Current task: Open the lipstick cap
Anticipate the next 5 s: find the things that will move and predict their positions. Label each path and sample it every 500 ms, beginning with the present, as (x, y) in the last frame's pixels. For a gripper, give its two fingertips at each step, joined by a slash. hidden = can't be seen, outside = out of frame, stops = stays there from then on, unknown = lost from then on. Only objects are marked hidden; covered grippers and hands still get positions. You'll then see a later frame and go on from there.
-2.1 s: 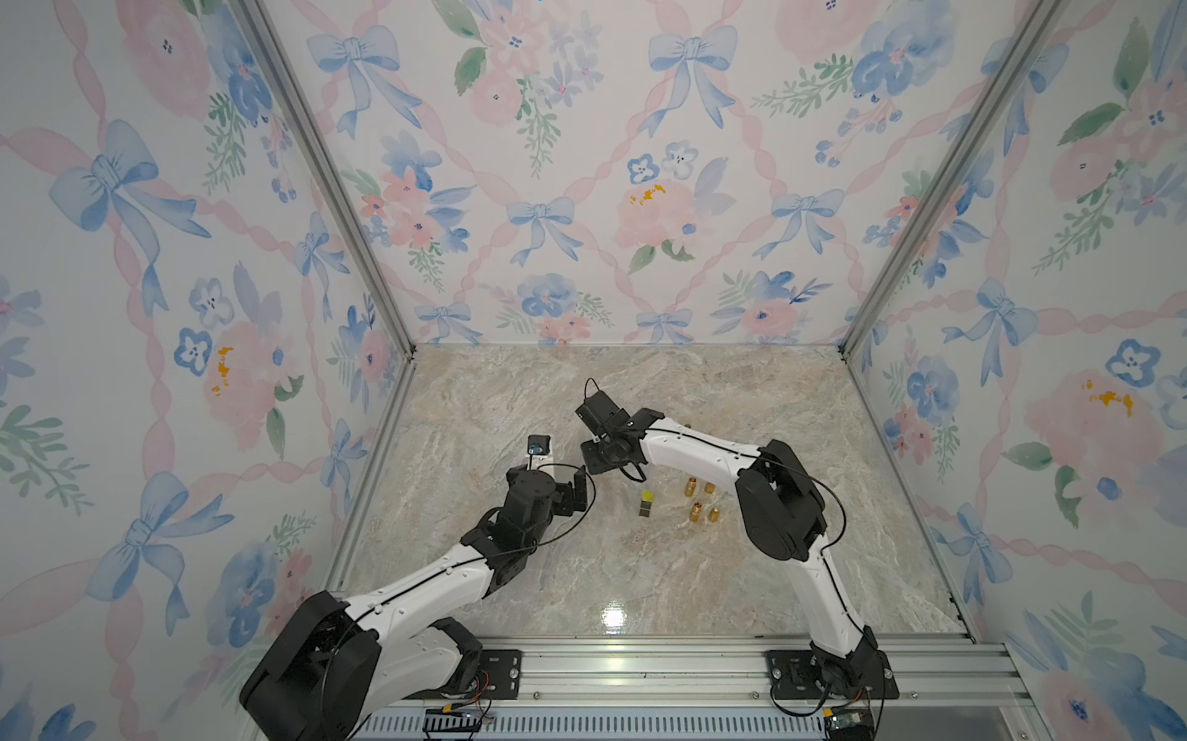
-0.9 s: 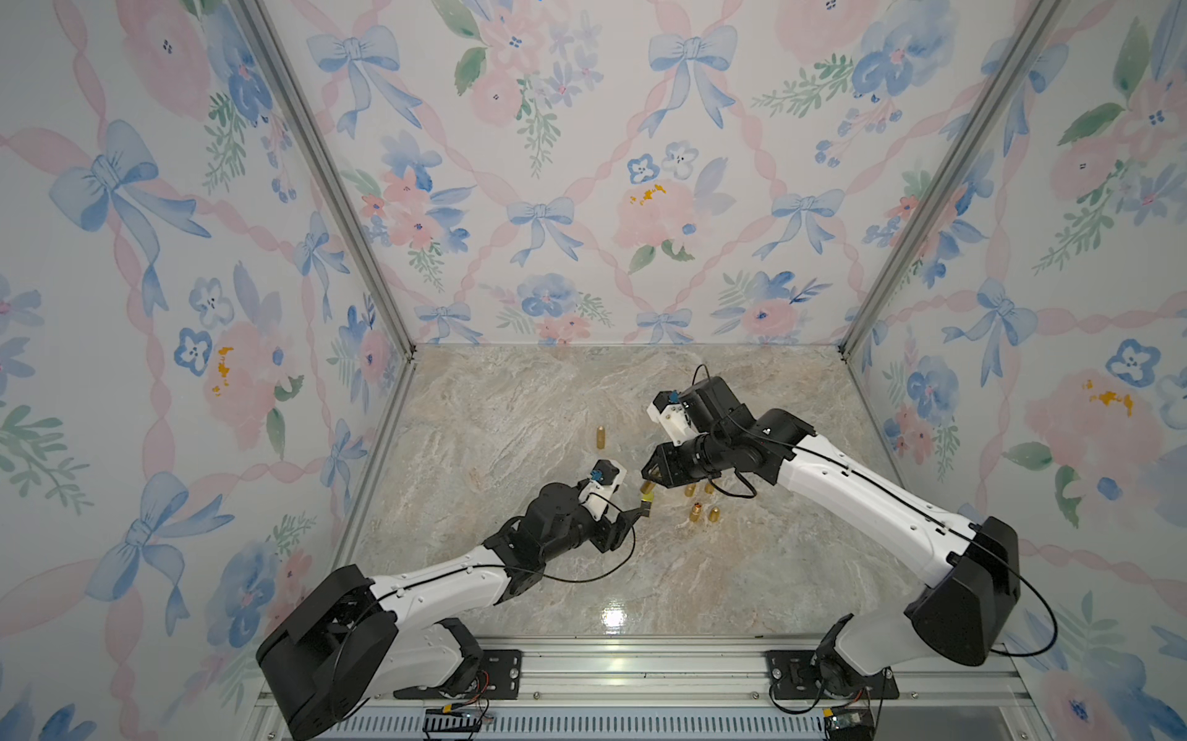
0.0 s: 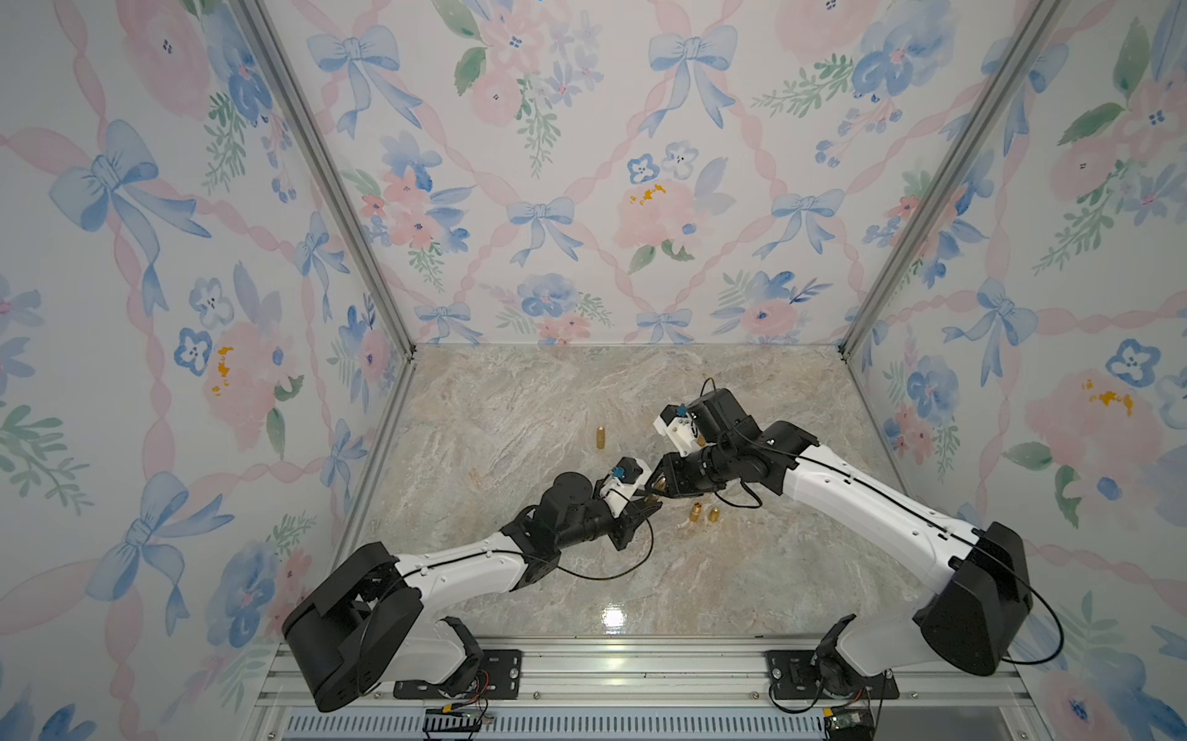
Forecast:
gold lipstick cap: (660, 484) (664, 482) (668, 481) (673, 480) (699, 471) hidden hidden hidden (721, 545) stops
robot's left gripper: (655, 497)/(660, 505) (654, 496)/(660, 504) (652, 493)/(658, 501) (655, 493)/(661, 501) (645, 510)/(650, 518) (646, 516)/(651, 524) (648, 519)/(654, 527) (648, 519)/(654, 527) (649, 520)/(654, 528) (661, 519)/(666, 528) (668, 519)/(673, 527)
robot's right gripper: (647, 487)/(654, 486) (649, 482)/(659, 481) (652, 482)/(658, 481) (658, 481)/(665, 480) (684, 471)/(690, 471) (716, 518)/(724, 518) (718, 543)/(726, 543) (714, 541)/(723, 541) (711, 537)/(732, 536) (695, 509)/(722, 507) (666, 510)/(683, 513)

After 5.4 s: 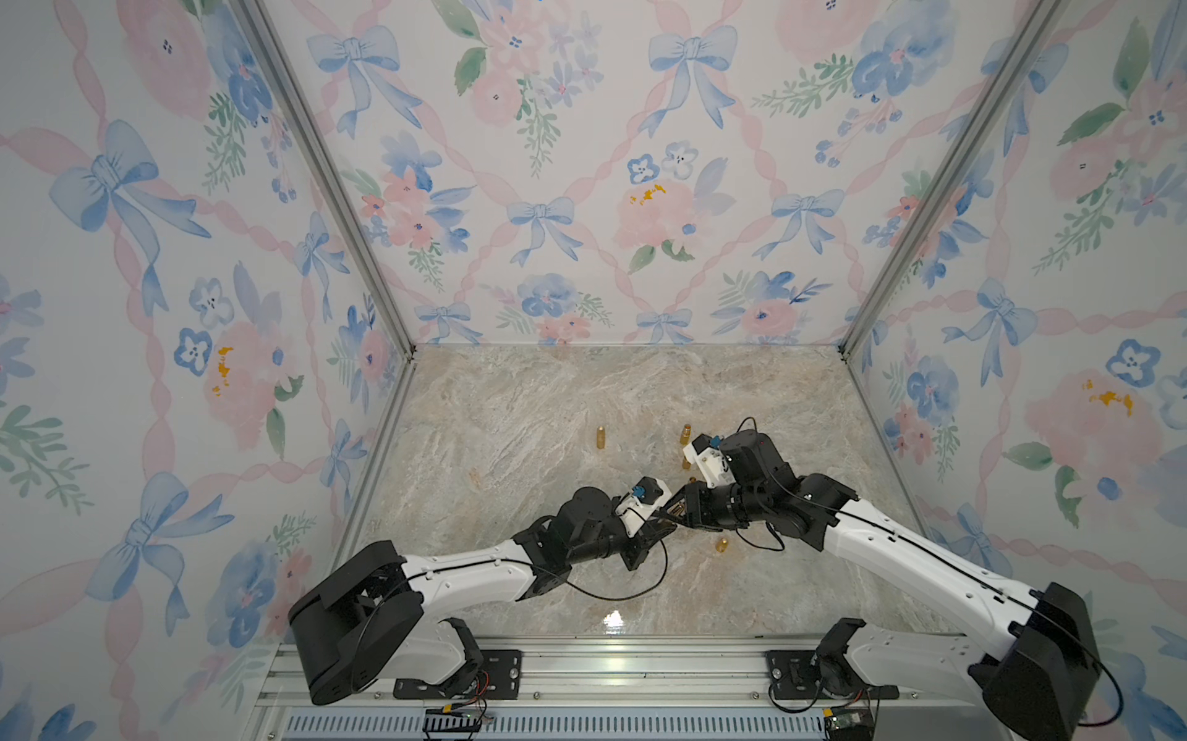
gold lipstick body: (673, 509) (675, 511) (697, 506) hidden hidden hidden hidden (701, 543) stops
robot's left gripper: (669, 519)/(675, 527) (668, 516)/(674, 525) (658, 506)/(677, 536) (644, 510)/(673, 551) (640, 508)/(670, 548) (639, 510)/(669, 550) (637, 509)/(669, 548) (634, 498)/(667, 537) (586, 470)/(628, 492) (541, 460)/(588, 468) (538, 455)/(585, 460)
robot's right gripper: (661, 511)/(672, 513) (663, 513)/(669, 514) (688, 507)/(695, 507) (704, 534)/(711, 533) (697, 537)/(705, 535) (693, 539)/(701, 537) (693, 541)/(705, 537) (686, 522)/(710, 515) (646, 477)/(675, 469) (597, 450)/(620, 443) (590, 439)/(607, 433)

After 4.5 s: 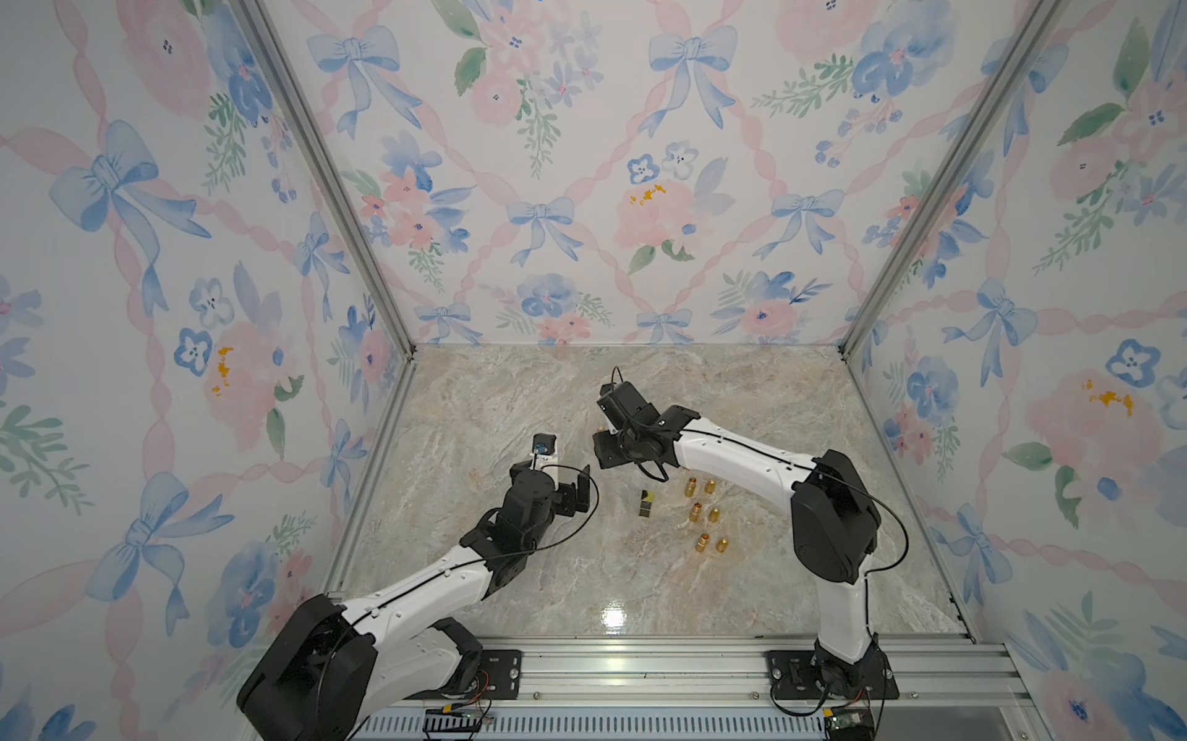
gold lipstick body: hidden hidden hidden hidden hidden (623, 441) (636, 467) (650, 495) (657, 507) stops
robot's left gripper: (541, 460)/(588, 468) (538, 455)/(585, 460) (538, 452)/(584, 457) (536, 452)/(583, 456) (536, 452)/(583, 456) (552, 453)/(597, 465) (602, 481)/(636, 510) (642, 503)/(659, 527) (659, 505)/(666, 516) stops
robot's right gripper: (597, 450)/(620, 443) (590, 439)/(607, 433) (591, 431)/(605, 427) (591, 433)/(602, 429) (593, 434)/(600, 431) (618, 428)/(626, 427) (651, 464)/(659, 462) (658, 493)/(666, 493) (653, 497)/(660, 497) (653, 493)/(666, 494) (660, 494)/(669, 494)

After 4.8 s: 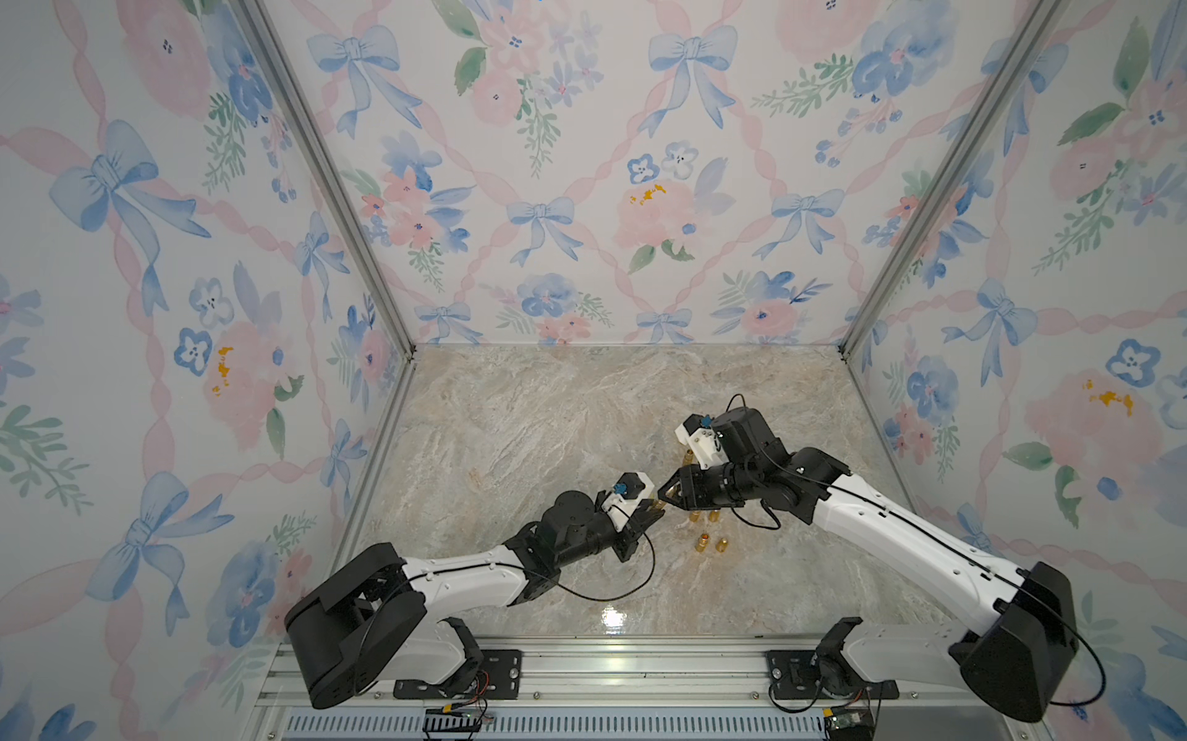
gold lipstick cap: (673, 493) (673, 493) (678, 488) (688, 480) hidden hidden hidden hidden hidden (725, 565) (725, 565)
gold lipstick body: (657, 506) (657, 506) (654, 511) (650, 517) (653, 521) (660, 532) (662, 530) (662, 530) (666, 530) (672, 530) (677, 530)
robot's left gripper: (657, 505)/(662, 512) (657, 505)/(662, 512) (657, 505)/(662, 512) (645, 521)/(650, 528) (649, 527)/(654, 534) (654, 537)/(659, 544) (655, 535)/(660, 543) (656, 535)/(661, 542) (664, 531)/(669, 539) stops
robot's right gripper: (659, 494)/(670, 494) (661, 494)/(668, 494) (663, 493)/(669, 492) (680, 482)/(687, 482) (722, 541)/(730, 540) (724, 569)/(732, 569) (721, 565)/(729, 565) (717, 566)/(732, 565) (706, 530)/(731, 530) (673, 528)/(691, 530) (664, 529)/(675, 531)

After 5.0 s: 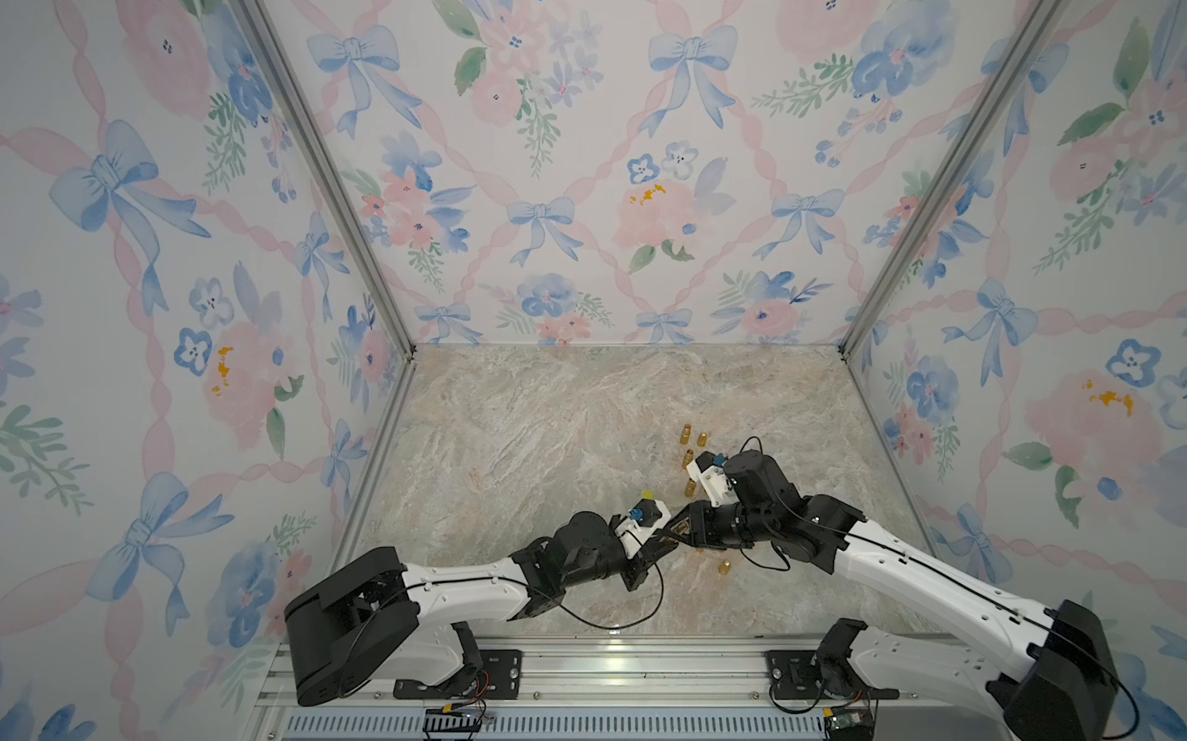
gold lipstick body: (677, 530) (679, 530) hidden hidden hidden hidden hidden hidden (705, 565) stops
robot's left gripper: (671, 537)/(676, 545) (672, 535)/(676, 543) (663, 522)/(682, 553) (647, 519)/(676, 563) (642, 524)/(672, 567) (641, 523)/(671, 566) (641, 522)/(671, 565) (637, 512)/(669, 554) (612, 495)/(648, 530) (586, 495)/(626, 524) (579, 496)/(619, 521)
robot's right gripper: (665, 529)/(675, 531) (667, 529)/(674, 530) (688, 525)/(695, 525) (701, 552)/(709, 551) (696, 561)/(704, 559) (697, 563)/(705, 560) (695, 566)/(710, 560) (684, 536)/(711, 527) (666, 508)/(695, 502) (634, 501)/(662, 498) (638, 498)/(651, 497)

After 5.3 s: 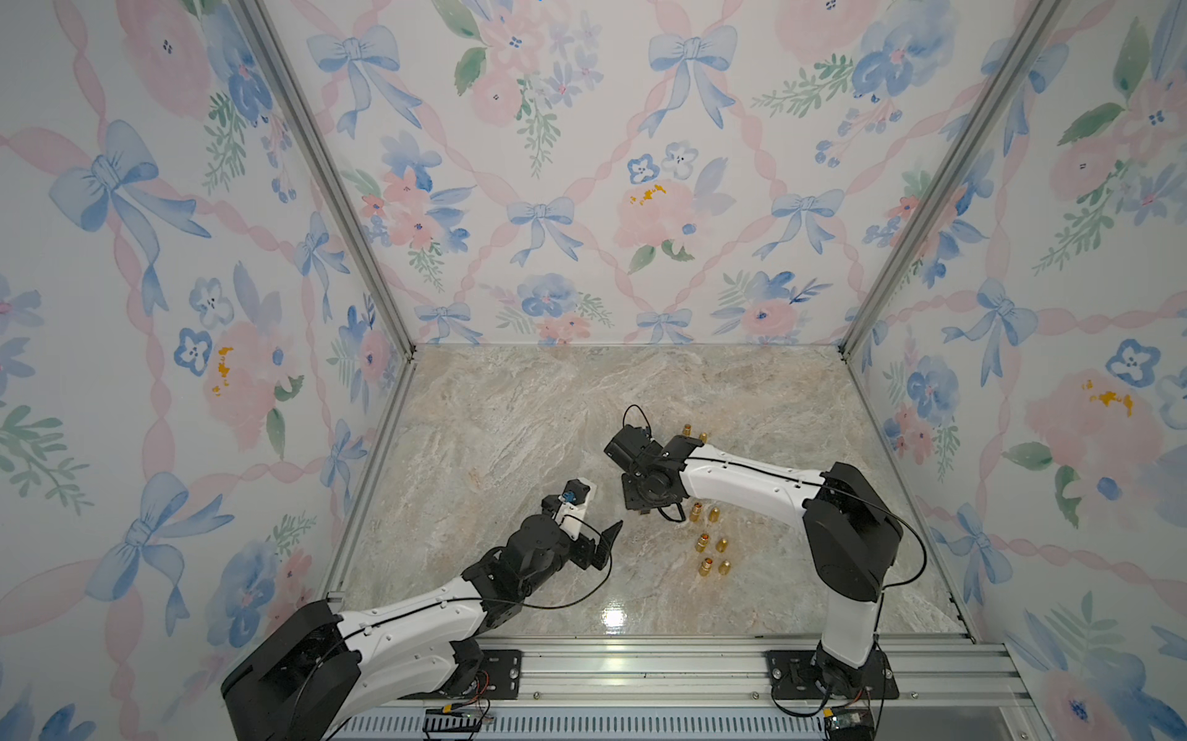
square black-gold lipstick body: hidden (647, 508) (642, 513) (638, 517) (637, 516) (633, 514) (622, 510) (611, 507) stops
robot's left gripper: (581, 497)/(621, 523) (598, 505)/(630, 538) (627, 506)/(646, 532) (639, 510)/(648, 524) (640, 512)/(647, 522) (630, 517)/(637, 527) (620, 511)/(628, 520) (602, 508)/(611, 516) stops

